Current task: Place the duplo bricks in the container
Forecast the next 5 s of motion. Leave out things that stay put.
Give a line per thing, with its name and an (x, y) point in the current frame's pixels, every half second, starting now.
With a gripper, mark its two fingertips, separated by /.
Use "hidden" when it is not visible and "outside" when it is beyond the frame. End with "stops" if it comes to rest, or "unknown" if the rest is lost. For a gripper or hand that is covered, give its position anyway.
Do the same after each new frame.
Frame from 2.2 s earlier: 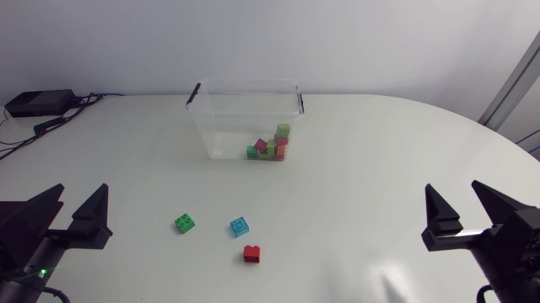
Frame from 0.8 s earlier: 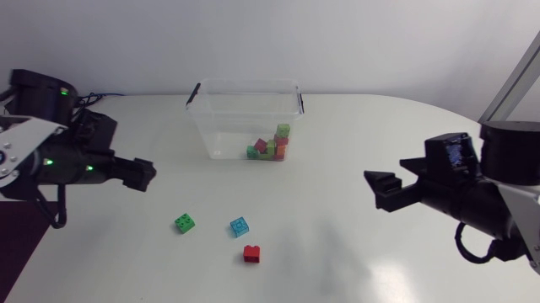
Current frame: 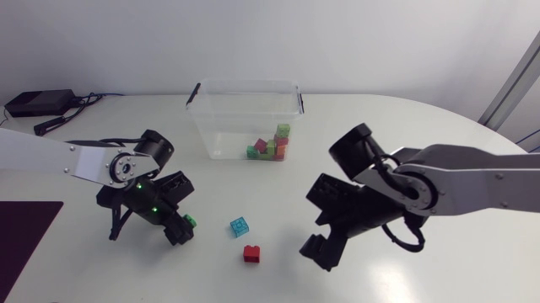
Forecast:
green duplo brick: (187, 223) (193, 218) (185, 166) (186, 146) (212, 90) (238, 123) (248, 141) hidden hidden hidden hidden
red duplo brick: (251, 253) (251, 253) (251, 253) (251, 251) (249, 240) (246, 237) (246, 237) (246, 237) (246, 237) (247, 237) hidden
robot's left gripper: (179, 229)/(192, 245) (190, 238)/(195, 247) (183, 168)/(189, 177) (177, 165)/(182, 174) (211, 92)/(218, 96) (215, 103)/(234, 109) (190, 79)/(215, 92) (206, 202)/(209, 233) (209, 201)/(204, 231) (189, 191)/(183, 222) (202, 201)/(197, 233)
robot's right gripper: (300, 256)/(318, 225) (263, 258)/(273, 232) (257, 260)/(266, 233) (255, 260)/(260, 241) (268, 210)/(272, 201) (274, 129)/(281, 123) (261, 109)/(268, 104) (251, 189)/(269, 167) (249, 237)/(271, 215) (239, 250)/(263, 229) (251, 240)/(260, 231)

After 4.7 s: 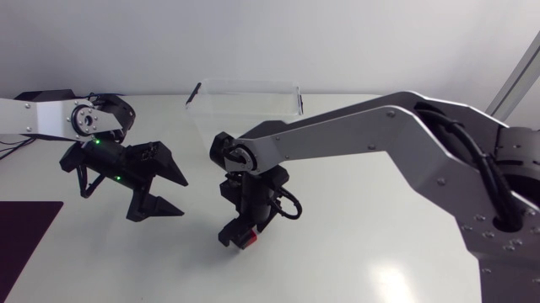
green duplo brick: hidden hidden (248, 141) (248, 141) (248, 141) (241, 139) (235, 136) (228, 133) stops
light blue duplo brick: hidden (238, 225) (239, 223) hidden hidden hidden hidden (237, 147) stops
red duplo brick: (247, 238) hidden (269, 118) (267, 95) (270, 120) (269, 125) (268, 130) (267, 136) stops
robot's left gripper: (188, 190)/(182, 222) (218, 210)/(216, 242) (234, 220)/(243, 245) (232, 223)/(236, 233) (212, 123)/(219, 131) (224, 93)/(233, 98) (199, 90)/(226, 102) (147, 73)/(184, 86) (89, 82)/(135, 96) (43, 103)/(101, 116) (36, 136)/(94, 146)
robot's right gripper: (242, 249)/(261, 232) (264, 203)/(274, 196) (271, 129)/(283, 124) (271, 106)/(282, 103) (264, 108)/(284, 102) (275, 93)/(308, 82) (319, 113)/(358, 97) (367, 120)/(413, 104) (408, 140)/(460, 126) (429, 160)/(484, 147) (433, 177)/(488, 168)

